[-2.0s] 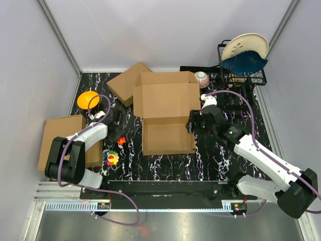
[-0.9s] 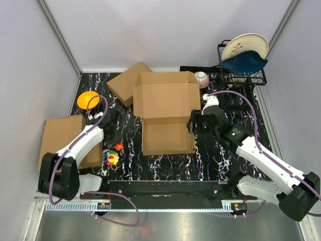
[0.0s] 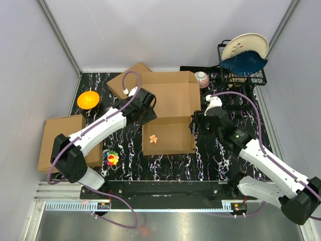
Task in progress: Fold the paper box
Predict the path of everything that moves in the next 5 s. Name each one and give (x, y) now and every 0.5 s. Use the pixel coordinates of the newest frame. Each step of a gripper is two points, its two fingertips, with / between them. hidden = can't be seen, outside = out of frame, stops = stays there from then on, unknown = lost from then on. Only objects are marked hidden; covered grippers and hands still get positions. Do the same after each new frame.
small orange toy: (153, 139) (153, 142) (152, 143) (152, 143) (152, 143) (152, 143) (152, 143) (149, 144) (147, 146) stops
left gripper: (156, 117)/(146, 124) (141, 130)/(137, 136) (137, 121)/(138, 129) (126, 107)/(127, 114) (123, 105)/(125, 112) (124, 105)/(125, 113) (126, 103)/(126, 110) (130, 98)/(127, 105) (134, 92)/(129, 100) (135, 91)/(130, 99) (137, 91)/(130, 98)
right gripper: (191, 130)/(195, 132) (193, 131)/(196, 134) (194, 129)/(197, 131) (197, 97)/(201, 102) (195, 89)/(200, 95) (193, 89)/(200, 95) (193, 92)/(199, 98) (192, 96)/(198, 102) (191, 100)/(196, 106) stops

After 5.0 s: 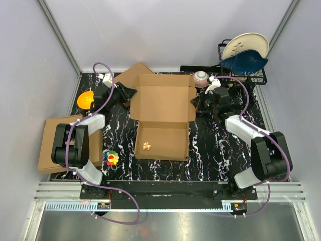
brown cardboard box with hinged lid: (162, 117) (164, 117) (164, 118) (164, 118) (164, 118) (164, 118) (163, 118) (163, 118) (164, 125) (163, 129) (163, 132)
small orange toy: (146, 146) (147, 147) (147, 147) (147, 147) (147, 147) (147, 148) (147, 148) (146, 149) (149, 157) (147, 159) (147, 161)
left gripper: (137, 91)/(130, 98) (136, 92)/(132, 96) (136, 92)/(132, 96) (136, 92)/(132, 96) (136, 92)/(132, 96) (135, 92)/(132, 97) (135, 93)/(132, 99) (135, 93)/(132, 100) (140, 112)/(137, 114) (140, 120)/(136, 122) (140, 127)/(137, 128)
right gripper: (191, 101)/(196, 106) (189, 101)/(195, 107) (189, 90)/(195, 99) (192, 92)/(195, 100) (190, 94)/(194, 101) (190, 94)/(193, 102) (189, 94)/(192, 102) (189, 94)/(191, 102) (188, 106)/(192, 110) (189, 116)/(193, 119) (189, 123)/(193, 126)

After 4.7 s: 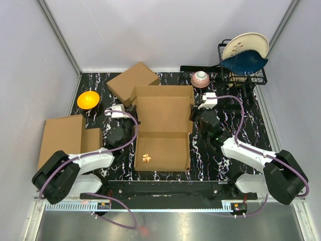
brown cardboard box with hinged lid: (163, 129) (163, 134) (164, 139) (164, 144) (164, 147) (163, 151) (164, 153) (166, 155) (166, 155) (165, 155) (164, 150)
small orange toy: (146, 158) (147, 162) (148, 167) (148, 170) (149, 166) (153, 153) (158, 151) (160, 150) (161, 148) (161, 146) hidden
left gripper: (140, 122)/(137, 124) (141, 130)/(137, 130) (141, 138)/(138, 137) (142, 146)/(139, 143) (142, 149)/(138, 148) (137, 142)/(135, 156) (138, 142)/(136, 157) (140, 144)/(140, 162) (141, 145)/(141, 164) (140, 146)/(141, 164) (139, 148)/(140, 163)
right gripper: (190, 118)/(193, 120) (189, 126)/(192, 129) (188, 134)/(191, 137) (187, 141)/(190, 144) (186, 144)/(190, 147) (187, 148)/(190, 151) (185, 154)/(188, 158) (182, 154)/(185, 165) (179, 152)/(183, 168) (179, 153)/(183, 168) (180, 155)/(183, 167)

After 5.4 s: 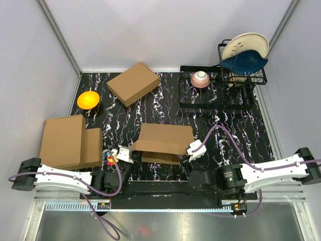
left gripper: (137, 151)/(140, 162) (136, 152)/(144, 157) (137, 149)/(144, 153) (144, 143)/(148, 152) (148, 139)/(150, 150) (148, 138)/(149, 149) (148, 137)/(149, 148) (149, 136)/(148, 146) (149, 135)/(147, 145) (149, 134)/(146, 144) (149, 133)/(146, 143)
right gripper: (181, 158)/(184, 167) (181, 158)/(183, 168) (182, 158)/(185, 168) (184, 152)/(185, 161) (185, 148)/(185, 157) (185, 147)/(185, 156) (185, 146)/(186, 155) (185, 146)/(187, 154) (186, 145)/(187, 152) stops

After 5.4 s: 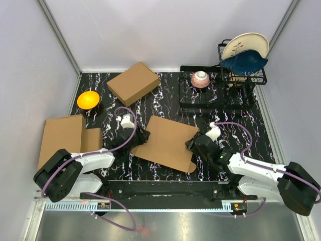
brown cardboard box with hinged lid: (167, 144) (166, 143) (165, 142) (164, 141) (164, 140) (163, 139) (162, 139) (162, 138) (161, 137) stops
left gripper: (149, 133)/(145, 142) (147, 133)/(144, 141) (145, 132)/(143, 141) (143, 132)/(142, 141) (141, 132)/(140, 141) (139, 132)/(139, 141) (136, 132)/(138, 140) (134, 132)/(137, 140) (132, 132)/(136, 140) (130, 132)/(135, 140) (128, 132)/(134, 140)
right gripper: (186, 143)/(189, 150) (186, 142)/(188, 149) (186, 141)/(188, 148) (186, 139)/(188, 147) (185, 138)/(188, 146) (185, 137)/(188, 145) (185, 136)/(187, 144) (185, 135)/(187, 143) (185, 133)/(187, 142) stops

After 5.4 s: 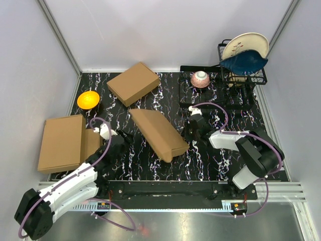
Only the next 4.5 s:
brown cardboard box with hinged lid: (159, 135) (161, 133) (163, 131) (165, 130) (167, 128) (169, 126) (171, 125) (172, 123) (174, 121) (176, 120)
left gripper: (126, 132)/(133, 140) (125, 132)/(132, 139) (124, 132)/(130, 139) (123, 132)/(129, 139) (122, 131)/(128, 139) (121, 131)/(127, 138) (120, 131)/(126, 138) (119, 131)/(124, 138) stops
right gripper: (184, 130)/(187, 139) (185, 129)/(187, 138) (185, 127)/(188, 137) (186, 126)/(189, 136) (187, 124)/(190, 134) (187, 123)/(190, 133) (188, 122)/(191, 132) (189, 120)/(192, 131) stops

